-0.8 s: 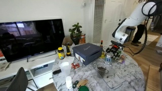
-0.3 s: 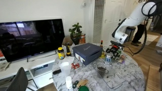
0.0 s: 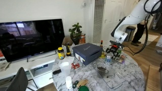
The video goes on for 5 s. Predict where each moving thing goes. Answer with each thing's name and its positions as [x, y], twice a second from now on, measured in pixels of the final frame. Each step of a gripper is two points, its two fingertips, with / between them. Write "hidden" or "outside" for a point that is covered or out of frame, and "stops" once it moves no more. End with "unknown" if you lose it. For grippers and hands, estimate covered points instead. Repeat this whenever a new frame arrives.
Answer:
silver tin can with blue label: [109, 59] [112, 59] [112, 59] [113, 59] [113, 60] [115, 61] [116, 63] stops
gripper: [112, 59]/[106, 56] [115, 60]/[109, 57] [115, 60]/[109, 58] [116, 61]/[109, 59] [117, 62]/[110, 60] [119, 63]/[111, 61] [121, 59]/[113, 56] [128, 60]/[119, 56] [127, 63]/[118, 59] [126, 64]/[119, 61] [121, 63]/[118, 62]

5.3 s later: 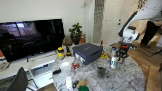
silver tin can with blue label: [114, 63] [117, 60] [115, 61] [112, 64] [109, 69] [111, 72] [113, 78] [112, 80] stops
gripper: [119, 61]/[119, 61] [122, 57]/[122, 57] [121, 55]/[121, 55] [116, 58]/[115, 58] [113, 63]/[112, 63] [114, 66]/[114, 66] [115, 72]/[115, 72] [114, 75]/[114, 75] [115, 74]/[114, 77] [120, 69]/[118, 73] [120, 57]/[115, 56]

